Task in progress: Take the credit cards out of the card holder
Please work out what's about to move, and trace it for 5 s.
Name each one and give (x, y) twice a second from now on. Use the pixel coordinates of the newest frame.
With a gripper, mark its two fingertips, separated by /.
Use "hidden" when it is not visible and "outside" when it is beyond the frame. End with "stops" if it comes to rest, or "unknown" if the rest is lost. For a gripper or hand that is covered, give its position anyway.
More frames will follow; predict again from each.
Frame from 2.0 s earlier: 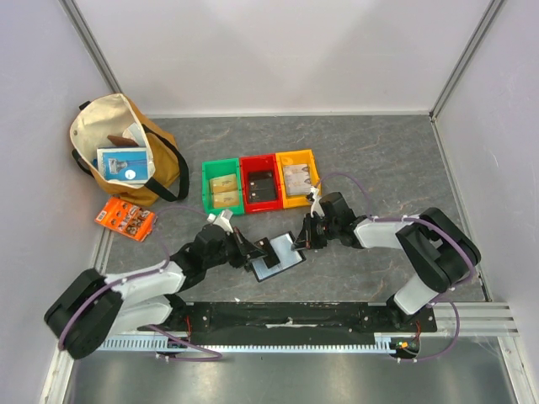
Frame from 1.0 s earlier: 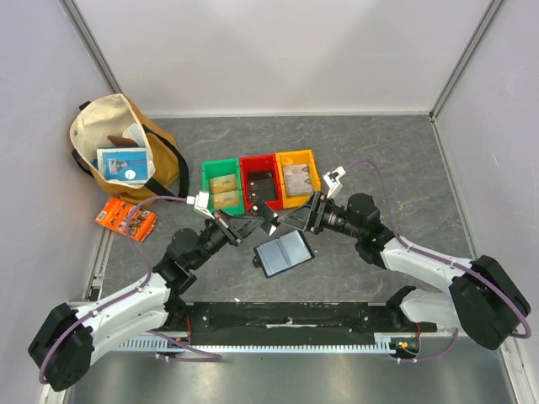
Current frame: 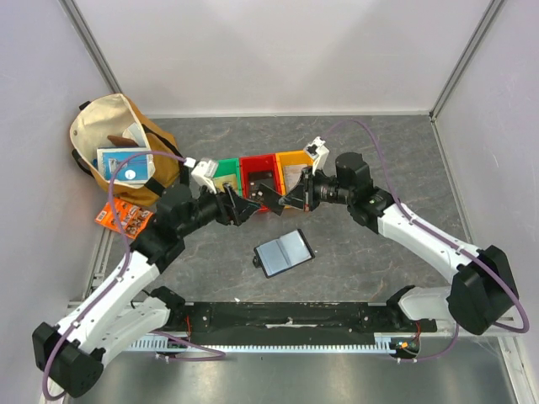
black credit card: (270, 199) (273, 220) (271, 225) (259, 183) (259, 180) (261, 185) stops
robot's left gripper: (245, 200)/(259, 204) (259, 207)/(267, 218) (266, 219)/(266, 219) (253, 186)/(253, 186) (257, 176)/(257, 176) (264, 180)/(264, 180) (248, 172)/(263, 172) (253, 216)/(267, 219) (248, 259)/(259, 260) (251, 267)/(252, 267) (250, 266)/(250, 266)
robot's right gripper: (280, 201)/(280, 201) (283, 219)/(283, 219) (283, 221)/(283, 220) (299, 217)/(318, 203) (306, 218)/(327, 207) (307, 222)/(328, 212) (306, 224)/(327, 215) (290, 249)/(310, 235) (273, 263)/(292, 245) (270, 266)/(288, 249) (276, 258)/(287, 249)

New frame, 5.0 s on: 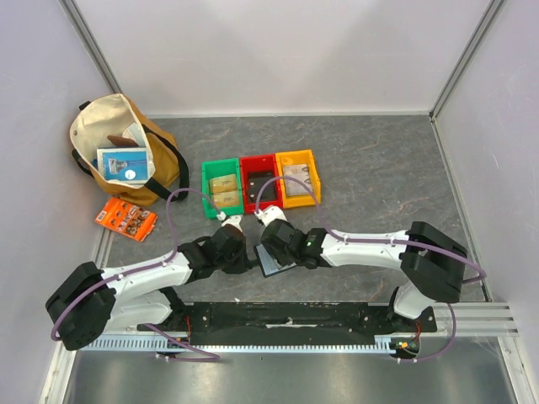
robot's left gripper: (250, 266)/(250, 266) (249, 266)/(249, 266) (249, 267)/(249, 267) (250, 267)/(250, 267) (249, 267)/(249, 267) (247, 269)/(247, 269) (244, 253)/(254, 252) (270, 241)/(281, 239) (275, 250)/(280, 248) (277, 251)/(280, 249) (278, 253)/(278, 253)
robot's right gripper: (277, 256)/(289, 247) (298, 246)/(313, 238) (262, 251)/(284, 237) (261, 261)/(282, 247) (272, 252)/(289, 242) (299, 244)/(314, 236) (296, 240)/(304, 236) (292, 237)/(294, 236) (292, 247)/(293, 247) stops

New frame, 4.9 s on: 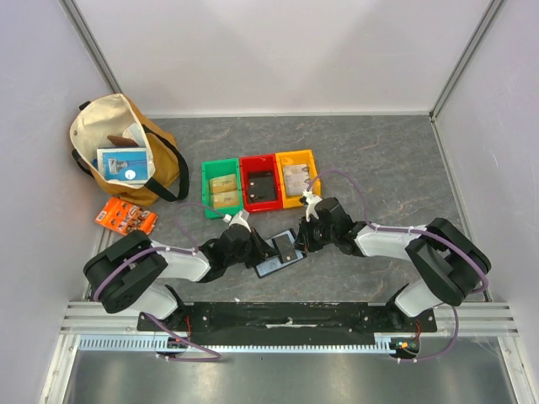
black credit card: (285, 248) (286, 248) (274, 252) (262, 251) (269, 232) (273, 239) (271, 240) (270, 226) (262, 197) (260, 191) (261, 188)
robot's left gripper: (278, 253)/(278, 253) (281, 253)/(281, 252) (272, 255)/(272, 255) (256, 257)/(256, 257) (263, 234)/(263, 234) (267, 240)/(267, 240) (266, 242)/(266, 242) (239, 205)/(254, 222) (174, 182)/(204, 185) (169, 182)/(199, 183) (182, 185)/(210, 187)
robot's right gripper: (293, 248)/(293, 247) (293, 247)/(293, 247) (294, 247)/(294, 247) (298, 248)/(301, 247) (288, 230)/(301, 217) (282, 228)/(286, 215) (279, 239)/(279, 238) (275, 219)/(275, 219) (262, 184)/(262, 184) (260, 189)/(264, 189) (268, 200)/(287, 194)

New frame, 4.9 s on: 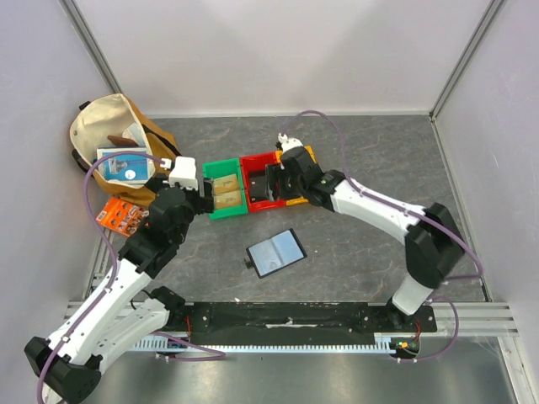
robot's left gripper: (180, 184)/(208, 186) (208, 202)/(231, 204) (234, 253)/(253, 254) (244, 268)/(257, 268) (253, 268)/(253, 268) stops
robot's right gripper: (267, 193)/(286, 189) (281, 246)/(300, 237) (287, 252)/(302, 245) (295, 243)/(308, 238) (274, 250)/(294, 237) (266, 261)/(287, 245) (272, 255)/(291, 241) (274, 250)/(293, 237) (267, 259)/(287, 242) (265, 260)/(285, 243) (271, 255)/(290, 240)

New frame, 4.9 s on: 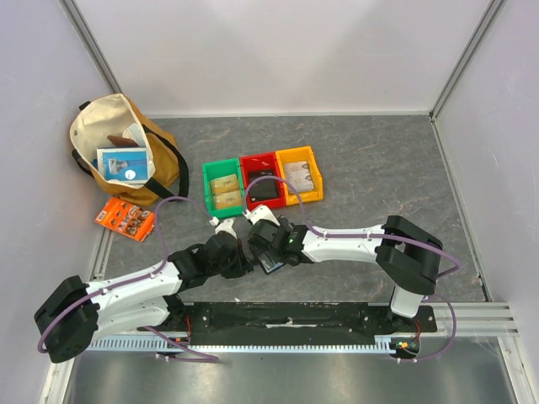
robot's left gripper: (252, 268)/(252, 268) (250, 270)/(250, 270) (249, 270)/(249, 270) (238, 264)/(242, 263) (242, 238)/(258, 236) (264, 244)/(275, 241) (273, 251)/(280, 249) (277, 254)/(281, 252) (278, 253)/(280, 252) (278, 257)/(282, 255) (282, 257)/(282, 257)
robot's right gripper: (270, 255)/(288, 241) (272, 251)/(291, 236) (281, 239)/(301, 227) (294, 239)/(308, 231) (290, 235)/(292, 234) (291, 242)/(292, 242) stops

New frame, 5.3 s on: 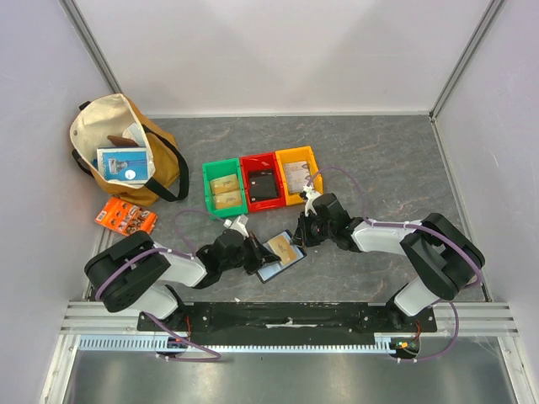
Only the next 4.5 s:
gold credit card: (282, 250) (279, 251) (280, 251) (280, 251) (280, 251) (277, 253) (275, 253) (273, 254) stops
robot's left gripper: (280, 258)/(280, 258) (275, 260)/(275, 260) (277, 259)/(277, 259) (277, 259)/(277, 259) (276, 259)/(276, 259) (273, 260)/(273, 260) (271, 262)/(272, 261) (275, 259)/(277, 257) (268, 259)/(268, 259) (266, 261)/(266, 261)

